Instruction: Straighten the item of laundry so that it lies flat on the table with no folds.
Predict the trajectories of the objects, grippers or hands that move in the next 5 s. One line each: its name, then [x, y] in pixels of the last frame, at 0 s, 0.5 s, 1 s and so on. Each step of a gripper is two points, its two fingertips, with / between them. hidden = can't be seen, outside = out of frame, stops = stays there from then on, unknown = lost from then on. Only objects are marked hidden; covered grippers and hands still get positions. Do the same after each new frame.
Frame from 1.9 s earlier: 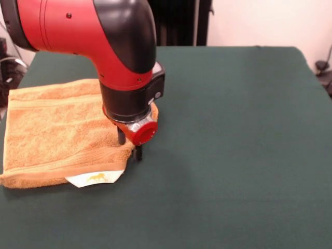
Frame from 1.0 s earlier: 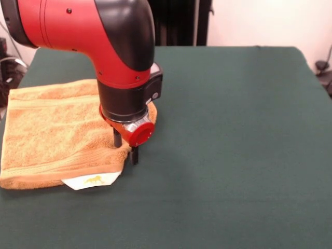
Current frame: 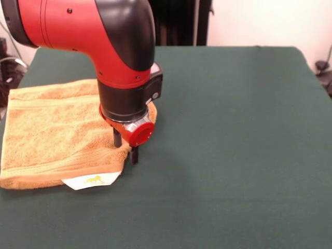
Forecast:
orange towel: [72, 131] [72, 131] [72, 131] [71, 131] [69, 132] [70, 153] [70, 174] [98, 203] [115, 203] [105, 203] [95, 201]
gripper: [131, 160]/[119, 147] [131, 160]/[119, 147] [127, 157]/[119, 148] [120, 152]/[120, 152] [116, 156]/[116, 156] [94, 191]/[94, 191] [73, 223]/[73, 223] [145, 245]/[145, 245] [186, 229]/[181, 226] [162, 234]/[152, 223] [148, 227]/[138, 216]

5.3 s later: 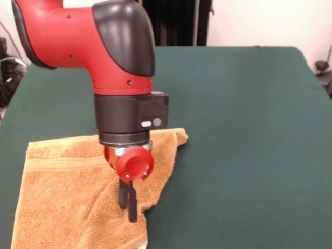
gripper: [133, 220]/[126, 209] [121, 211]/[115, 200] [122, 211]/[116, 201] [124, 198]/[117, 187] [116, 157]/[109, 143] [72, 146]/[68, 132] [53, 147]/[49, 133] [68, 154]/[64, 139] [77, 158]/[72, 144] [76, 159]/[72, 145] [77, 157]/[72, 142]

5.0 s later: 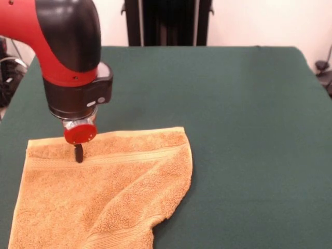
orange towel: [94, 198] [95, 190] [93, 176] [90, 166] [87, 157] [86, 153] stops
gripper: [77, 157]/[72, 142] [78, 144]/[75, 129] [75, 129]/[74, 114] [73, 121]/[73, 107] [73, 110]/[73, 95] [73, 86]/[73, 72] [78, 72]/[78, 58] [73, 73]/[74, 59] [52, 70]/[56, 56] [35, 74]/[41, 60] [28, 85]/[34, 71]

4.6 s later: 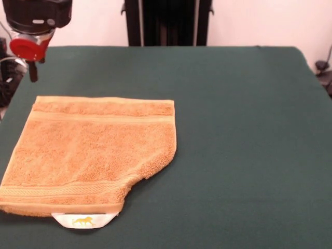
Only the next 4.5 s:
gripper: [33, 76]/[39, 62] [27, 87]/[33, 72] [39, 105]/[43, 89] [49, 123]/[52, 106] [65, 126]/[66, 109] [79, 127]/[78, 108] [90, 131]/[89, 113] [94, 135]/[92, 116] [94, 133]/[93, 114] [83, 131]/[84, 112]

